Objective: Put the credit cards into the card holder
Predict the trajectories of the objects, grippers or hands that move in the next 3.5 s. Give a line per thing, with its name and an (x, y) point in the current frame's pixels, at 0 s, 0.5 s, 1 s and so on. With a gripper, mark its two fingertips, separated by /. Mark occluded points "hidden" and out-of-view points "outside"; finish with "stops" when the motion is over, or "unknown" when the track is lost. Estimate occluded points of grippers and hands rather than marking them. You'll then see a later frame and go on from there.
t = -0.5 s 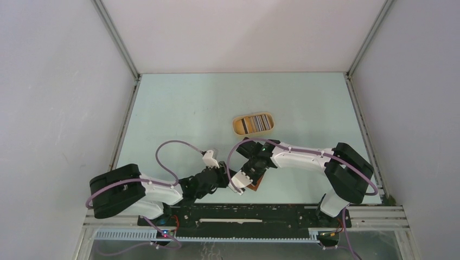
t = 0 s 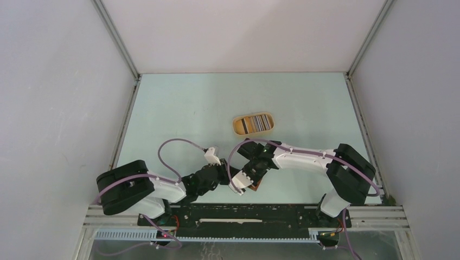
robot's left gripper: (238, 170)/(240, 170) (237, 166)/(240, 166) (237, 173)/(240, 175) (228, 161)/(242, 171) (218, 149)/(233, 158) (204, 148)/(220, 157) (198, 147)/(216, 154) (197, 146)/(215, 154)
robot's right gripper: (252, 177)/(250, 175) (256, 177)/(249, 168) (271, 165)/(269, 153) (289, 150)/(299, 131) (297, 138)/(313, 125) (299, 133)/(315, 124) stops

